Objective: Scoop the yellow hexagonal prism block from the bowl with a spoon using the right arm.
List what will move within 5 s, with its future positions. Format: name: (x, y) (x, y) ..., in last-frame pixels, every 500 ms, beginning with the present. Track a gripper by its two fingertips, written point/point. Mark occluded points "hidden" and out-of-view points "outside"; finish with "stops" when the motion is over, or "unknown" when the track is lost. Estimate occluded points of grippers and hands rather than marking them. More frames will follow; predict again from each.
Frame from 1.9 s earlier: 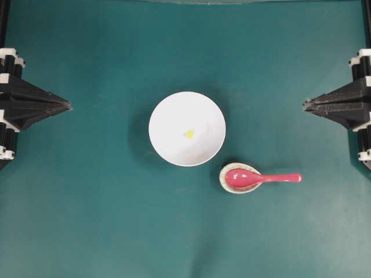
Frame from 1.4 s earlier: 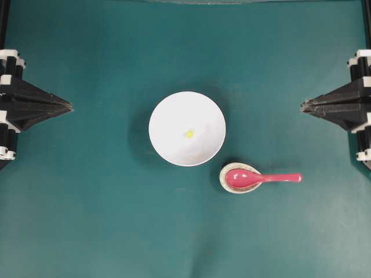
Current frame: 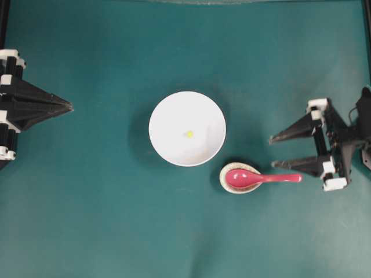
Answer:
red spoon: (261, 178) (261, 178) (261, 178) (261, 178) (261, 178) (261, 178) (261, 176) (257, 165) (247, 148) (237, 132) (215, 131)
robot's right gripper: (283, 170)/(275, 133) (278, 189)/(272, 153) (272, 195)/(268, 161) (273, 195)/(269, 162) (275, 196)/(271, 163) (275, 194)/(271, 165) (273, 187)/(271, 167) (275, 178)/(273, 156) (264, 161)/(262, 138) (249, 140)/(248, 118) (223, 137)/(222, 116)

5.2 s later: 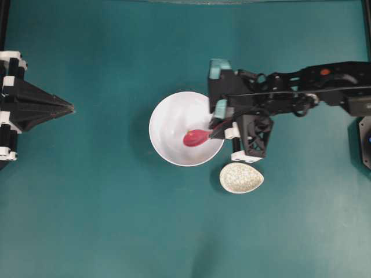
red spoon: (206, 134) (208, 137) (211, 132) (213, 132) (211, 132) (203, 128) (195, 122) stops
yellow hexagonal block: (190, 134) (190, 134) (190, 134) (188, 133) (185, 132) (179, 128) (170, 121) (168, 121) (168, 121) (169, 118) (170, 115)
robot's right gripper: (214, 141)/(213, 120) (217, 142)/(215, 122) (221, 137)/(220, 117) (224, 139)/(223, 119) (223, 139)/(223, 119) (211, 134)/(211, 115) (201, 127)/(202, 107) (203, 128)/(204, 108) (204, 132)/(205, 112) stops

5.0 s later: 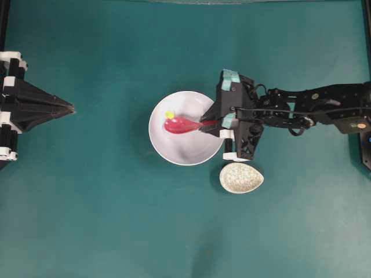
red spoon: (195, 125) (197, 119) (213, 131) (215, 139) (212, 136) (206, 132) (198, 125) (192, 120) (194, 119) (191, 112) (189, 109)
yellow hexagonal block: (170, 115) (194, 139) (185, 129) (185, 129) (185, 129) (181, 125) (173, 119) (168, 114) (168, 113) (164, 107) (164, 105)
robot's right gripper: (203, 134)/(204, 113) (206, 128)/(207, 107) (224, 139)/(223, 117) (225, 145)/(223, 124) (220, 141)/(218, 120) (216, 140)/(214, 120) (202, 128)/(201, 109) (199, 126)/(199, 106) (202, 125)/(201, 105) (200, 119)/(200, 98) (199, 118)/(199, 97)

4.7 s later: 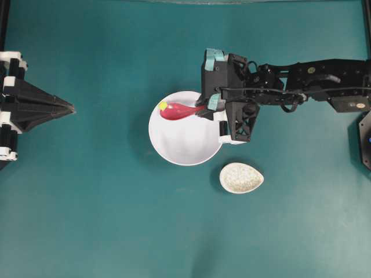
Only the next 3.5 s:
red spoon: (190, 110) (188, 107) (189, 105) (200, 106) (211, 107) (218, 107) stops
yellow hexagonal block: (163, 105) (165, 105) (167, 104) (174, 105) (182, 106) (186, 106) stops
robot's right gripper: (199, 118)/(199, 98) (198, 117)/(198, 96) (199, 113)/(199, 91) (213, 107)/(213, 83) (230, 116)/(228, 90) (231, 118)/(229, 92) stops

